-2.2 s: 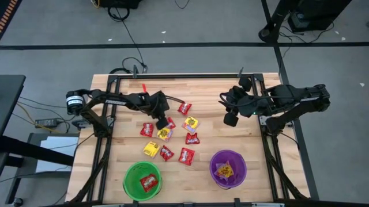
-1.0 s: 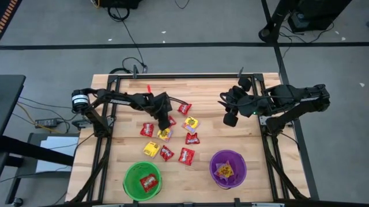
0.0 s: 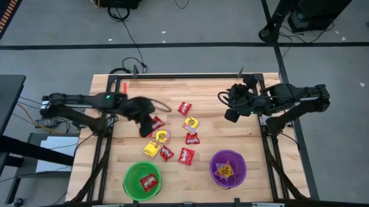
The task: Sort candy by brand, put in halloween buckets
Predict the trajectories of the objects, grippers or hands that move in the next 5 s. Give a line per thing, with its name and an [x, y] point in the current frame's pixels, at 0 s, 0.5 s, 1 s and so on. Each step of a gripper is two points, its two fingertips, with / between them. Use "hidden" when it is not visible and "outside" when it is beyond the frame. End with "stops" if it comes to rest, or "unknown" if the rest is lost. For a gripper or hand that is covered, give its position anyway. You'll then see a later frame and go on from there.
red candy packet: [156, 123] [144, 148] [140, 168] [140, 177] [143, 183] stops
robot's left gripper: [154, 123]/[155, 123] [142, 149]/[142, 150] [140, 168]/[140, 168] [140, 175]/[140, 176] [141, 166]/[141, 173] [145, 112]/[148, 118] [158, 90]/[161, 96] [153, 79]/[156, 84] [145, 79]/[149, 83] [152, 84]/[155, 88] [155, 89]/[158, 93]
robot's right gripper: [224, 97]/[227, 91] [224, 97]/[227, 91] [224, 97]/[228, 91] [223, 99]/[227, 93] [223, 104]/[227, 98] [218, 96]/[223, 90] [214, 86]/[218, 80] [220, 73]/[223, 67] [225, 63]/[229, 58] [218, 78]/[220, 73] [205, 100]/[206, 95]

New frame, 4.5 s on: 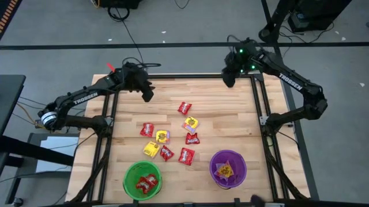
robot's left gripper: [152, 84]/[155, 88] [155, 89]/[158, 93] [156, 92]/[158, 97] stops
robot's right gripper: [218, 78]/[220, 73] [205, 100]/[206, 95] [196, 112]/[196, 107] [186, 121]/[186, 116] [191, 128]/[191, 123] [190, 127]/[191, 119] [192, 127]/[195, 118] [192, 128]/[195, 120] [193, 126]/[194, 122] [191, 123]/[191, 123] [199, 115]/[199, 115]

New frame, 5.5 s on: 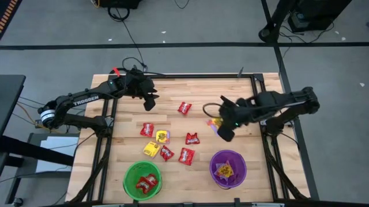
yellow and purple candy packet: [216, 125] [231, 154] [224, 169] stops
robot's left gripper: [157, 91]/[159, 96] [156, 93]/[158, 97] [156, 93]/[158, 98] [155, 93]/[157, 98] [156, 92]/[158, 97] [167, 86]/[170, 90] [176, 101]/[178, 107] [182, 95]/[186, 105] [182, 102]/[186, 111] [184, 103]/[188, 110] [185, 107]/[186, 108]
robot's right gripper: [224, 124]/[224, 124] [240, 152]/[240, 152] [238, 170]/[238, 170] [233, 168]/[236, 165] [209, 131]/[211, 125] [221, 93]/[225, 87] [228, 88]/[232, 82] [229, 90]/[232, 84] stops

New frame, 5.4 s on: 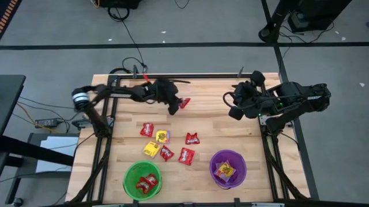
red candy packet: [183, 102] [166, 120] [156, 136] [153, 151] [154, 121] [152, 97] [147, 89] [149, 86] [154, 89] [164, 105] [158, 119]
robot's left gripper: [182, 101]/[182, 102] [161, 120]/[161, 120] [151, 135]/[151, 136] [151, 149]/[151, 149] [156, 142]/[156, 142] [147, 88]/[148, 88] [145, 89]/[146, 89] [145, 83]/[145, 83] [153, 87]/[153, 87] [162, 103]/[162, 104] [157, 120]/[157, 121]
robot's right gripper: [229, 92]/[233, 86] [230, 93]/[234, 87] [230, 94]/[234, 88] [231, 88]/[235, 83] [231, 90]/[235, 85] [233, 85]/[237, 80] [237, 84]/[242, 80] [236, 83]/[242, 79] [234, 80]/[239, 76] [225, 87]/[229, 83] [226, 95]/[231, 90]

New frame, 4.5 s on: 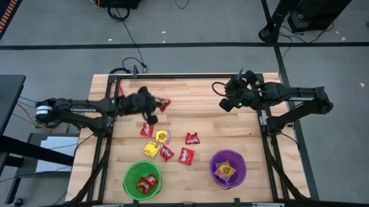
red candy packet: [164, 105] [158, 119] [155, 108] [155, 86] [154, 77] [157, 89] [165, 114] [172, 138] [183, 151] [187, 155] [167, 158]
robot's left gripper: [162, 103]/[162, 104] [157, 120]/[157, 121] [152, 109]/[153, 109] [154, 83]/[154, 84] [152, 76]/[153, 76] [154, 78]/[154, 78] [167, 108]/[168, 109] [172, 136]/[172, 136] [178, 149]/[178, 149] [190, 156]/[190, 156] [165, 156]/[165, 156]
robot's right gripper: [225, 87]/[229, 83] [226, 95]/[231, 90] [227, 93]/[231, 88] [230, 84]/[235, 79] [234, 76]/[239, 71] [231, 73]/[235, 69] [206, 99]/[209, 94] [204, 121]/[205, 115] [204, 123]/[205, 117] [205, 128]/[206, 121] [210, 132]/[211, 125]

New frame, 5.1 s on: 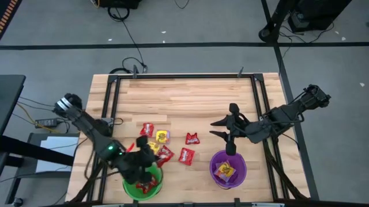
red candy packet: [162, 158] [146, 172] stops
robot's left gripper: [160, 158]/[160, 158] [143, 171]/[143, 172] [145, 160]/[146, 167] [147, 110]/[152, 116] [144, 81]/[149, 87] [156, 61]/[161, 67] [158, 52]/[163, 57] [170, 81]/[172, 87] [180, 114]/[181, 121] [174, 144]/[174, 152] [174, 148]/[174, 157]
robot's right gripper: [210, 131]/[211, 125] [210, 130]/[211, 123] [210, 128]/[211, 122] [208, 120]/[210, 113] [211, 98]/[213, 91] [227, 88]/[230, 83] [229, 82]/[233, 77] [210, 97]/[213, 92] [198, 120]/[200, 114] [198, 140]/[198, 134] [193, 130]/[194, 124]

